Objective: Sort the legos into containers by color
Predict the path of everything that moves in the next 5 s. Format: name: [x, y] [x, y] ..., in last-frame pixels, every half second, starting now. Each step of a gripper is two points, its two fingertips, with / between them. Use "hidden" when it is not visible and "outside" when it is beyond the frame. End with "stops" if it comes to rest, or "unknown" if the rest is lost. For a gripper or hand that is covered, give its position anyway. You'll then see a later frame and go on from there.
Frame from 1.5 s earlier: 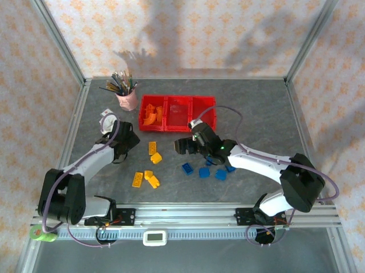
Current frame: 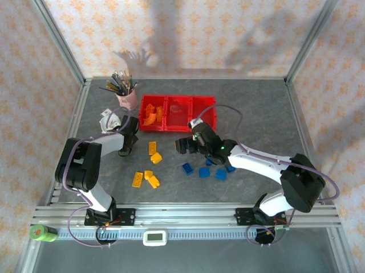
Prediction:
yellow rectangular lego brick: [152, 148] [152, 148] [152, 148] [152, 148] hidden hidden hidden [170, 124] [170, 122] [170, 120] [170, 118]
robot's left gripper: [122, 144]/[127, 140] [131, 136]/[135, 132] [171, 108]/[177, 107] [172, 111]/[183, 110] [148, 135]/[163, 133] [145, 145]/[159, 143] [149, 146]/[154, 145] [160, 126]/[166, 125] [175, 108]/[181, 107] [172, 106]/[183, 105] [157, 117]/[170, 115]
robot's right gripper: [179, 142]/[196, 138] [187, 136]/[204, 133] [205, 128]/[222, 131] [206, 129]/[223, 131] [191, 143]/[208, 142] [189, 147]/[207, 146] [189, 147]/[206, 146] [199, 134]/[217, 135] [203, 130]/[222, 133] [203, 130]/[222, 132] [195, 137]/[214, 136]

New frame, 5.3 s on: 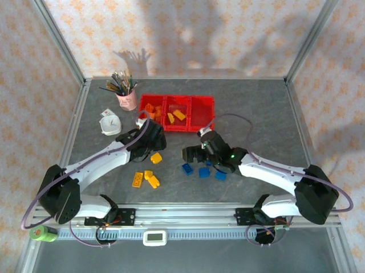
yellow square lego brick: [156, 158] hidden hidden hidden hidden hidden hidden hidden [176, 110] stops
robot's left gripper: [146, 142]/[161, 140] [139, 159]/[156, 155] [148, 158]/[164, 155] [152, 157]/[162, 155] [161, 135]/[169, 134] [173, 109]/[182, 108] [168, 104]/[182, 103] [151, 137]/[166, 136] [141, 165]/[155, 163] [144, 170]/[154, 169] [146, 172]/[155, 171]
robot's right gripper: [186, 151]/[204, 148] [182, 159]/[199, 155] [182, 158]/[200, 154] [183, 157]/[201, 153] [191, 145]/[209, 143] [200, 134]/[218, 135] [199, 133]/[218, 134] [186, 150]/[204, 146] [183, 162]/[200, 157] stops

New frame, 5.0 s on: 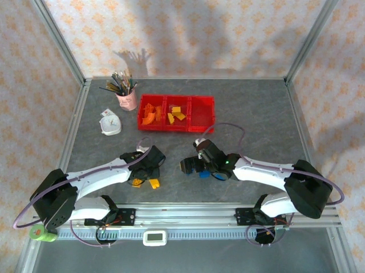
robot's left gripper: [146, 172]/[155, 171] [147, 173]/[155, 172] [151, 170]/[154, 170] [166, 137]/[170, 136] [176, 103]/[179, 102] [170, 103]/[181, 101] [141, 143]/[156, 140] [130, 174]/[147, 169] [129, 180]/[143, 176] [137, 176]/[142, 174] [160, 128]/[166, 127]
robot's right gripper: [184, 164]/[201, 159] [184, 165]/[201, 160] [184, 165]/[202, 160] [195, 147]/[213, 147] [201, 136]/[219, 138] [199, 135]/[217, 136] [184, 150]/[202, 145] [176, 168]/[193, 162] [175, 168]/[193, 162] [176, 167]/[193, 161] [193, 139]/[211, 139]

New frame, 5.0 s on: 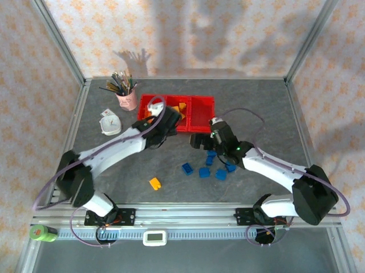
robot's left gripper: [162, 126]/[168, 124] [172, 109]/[180, 108] [162, 108]/[175, 108] [142, 158]/[161, 157] [141, 182]/[160, 180] [152, 182]/[164, 180] [157, 177]/[162, 176] [167, 121]/[172, 120] [177, 107]/[182, 107] [170, 103]/[183, 102] [148, 136]/[167, 135]
robot's right gripper: [193, 138]/[212, 139] [200, 133]/[218, 135] [197, 134]/[215, 134] [184, 159]/[201, 154] [182, 166]/[199, 162] [183, 166]/[201, 161] [184, 164]/[202, 160] [200, 141]/[218, 143] [204, 138]/[223, 140] [198, 138]/[217, 137] [182, 159]/[202, 153]

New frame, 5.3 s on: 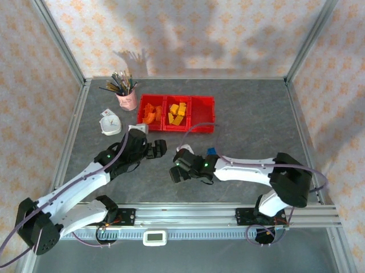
robot's left gripper: [143, 146]/[163, 144] [140, 155]/[158, 151] [139, 155]/[158, 151] [141, 150]/[160, 145] [153, 134]/[172, 129] [155, 130]/[174, 126] [152, 135]/[170, 131] [159, 151]/[177, 148] [161, 152]/[178, 149] [163, 149]/[181, 146] [171, 136]/[189, 134]
robot's right gripper: [175, 172]/[193, 164] [177, 170]/[193, 163] [182, 167]/[190, 164] [183, 145]/[188, 143] [194, 112]/[200, 111] [194, 108]/[205, 107] [201, 124]/[216, 123] [203, 150]/[220, 150] [207, 152]/[218, 152] [204, 141]/[210, 140] [200, 110]/[206, 110]

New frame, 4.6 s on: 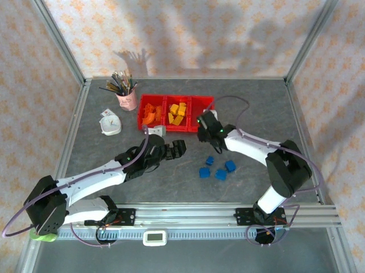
robot's left gripper: [165, 146]/[183, 143] [170, 135]/[188, 132] [166, 132]/[184, 128] [171, 140]/[189, 138] [169, 155]/[187, 153] [168, 155]/[185, 153] [167, 154]/[185, 152] [168, 140]/[186, 138] [160, 131]/[178, 126] [160, 129]/[178, 125] [163, 133]/[181, 130]
robot's right gripper: [203, 132]/[209, 132] [200, 109]/[206, 109] [196, 105]/[207, 104] [211, 125]/[224, 126] [205, 157]/[217, 158] [207, 157]/[212, 157] [204, 148]/[209, 148] [202, 124]/[206, 125] [202, 106]/[206, 106] [199, 108]/[207, 108] [211, 116]/[225, 117]

